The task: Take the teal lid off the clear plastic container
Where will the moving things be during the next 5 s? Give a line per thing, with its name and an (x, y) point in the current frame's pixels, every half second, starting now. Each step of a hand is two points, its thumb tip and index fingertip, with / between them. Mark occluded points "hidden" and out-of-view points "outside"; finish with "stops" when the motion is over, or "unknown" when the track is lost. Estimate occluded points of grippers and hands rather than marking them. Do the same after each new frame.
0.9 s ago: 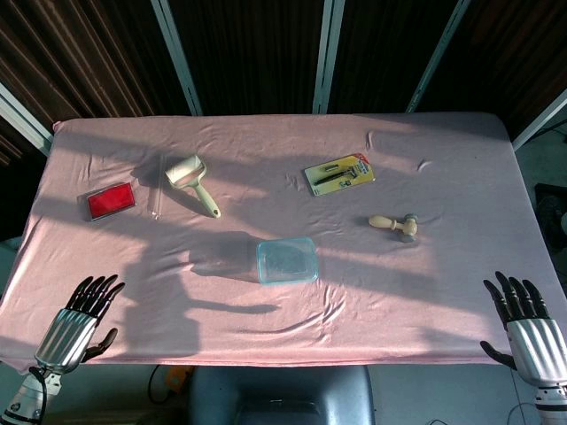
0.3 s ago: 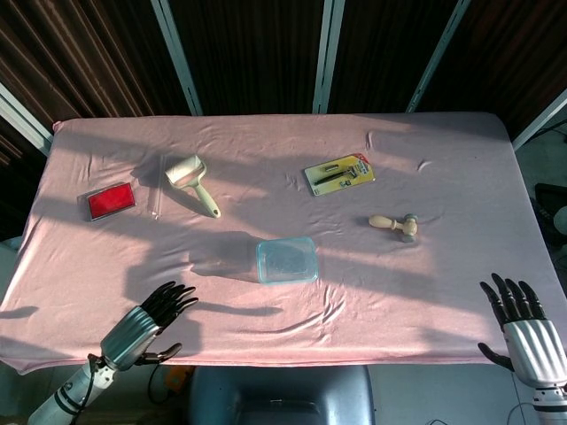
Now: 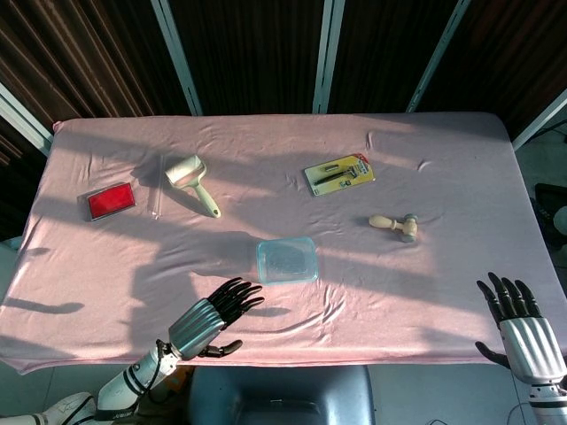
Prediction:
teal plastic lid: (287, 260) (287, 260) (287, 260) (288, 258) (289, 258) (298, 275) (302, 286) (299, 285) stops
clear plastic container: (287, 262) (287, 262) (287, 262) (288, 260) (289, 260) (298, 276) (302, 287) (299, 286) stops
left robot hand: (241, 342)/(264, 299) (286, 310)/(307, 267) (274, 287)/(291, 243) (275, 284)/(291, 241) (279, 284)/(291, 239) (286, 300)/(302, 256) (288, 311)/(306, 267) (286, 312)/(304, 267) stops
right robot hand: (476, 343)/(478, 282) (478, 342)/(479, 280) (482, 341)/(485, 278) (481, 340)/(484, 277) (474, 339)/(474, 277) (414, 326)/(397, 276) (355, 313)/(340, 287) (330, 313)/(319, 293) (325, 313)/(314, 295) (324, 311)/(314, 292) (321, 306)/(312, 287)

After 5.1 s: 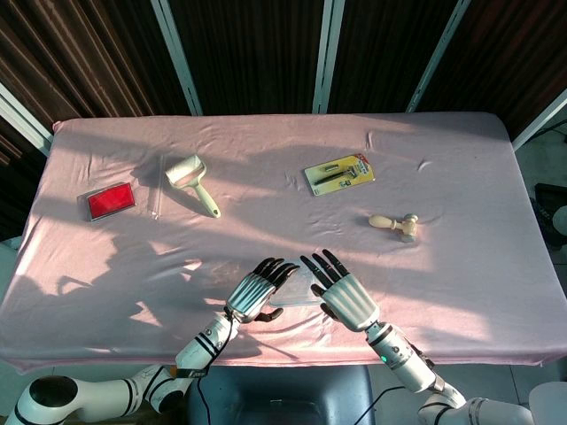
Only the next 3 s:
teal plastic lid: (295, 283) (293, 281) (291, 280) (296, 278) (316, 268) (371, 251) (393, 266)
clear plastic container: (295, 285) (294, 285) (292, 286) (294, 285) (299, 280) (306, 276) (306, 276)
left robot hand: (283, 309)/(299, 267) (281, 312)/(299, 270) (281, 315)/(300, 272) (278, 310)/(297, 267) (264, 282)/(277, 241) (233, 274)/(245, 232) (214, 291)/(228, 249)
right robot hand: (321, 305)/(312, 286) (315, 293)/(306, 278) (311, 294)/(302, 277) (314, 292)/(307, 278) (330, 285)/(325, 271) (382, 265)/(377, 249) (400, 283)/(396, 267)

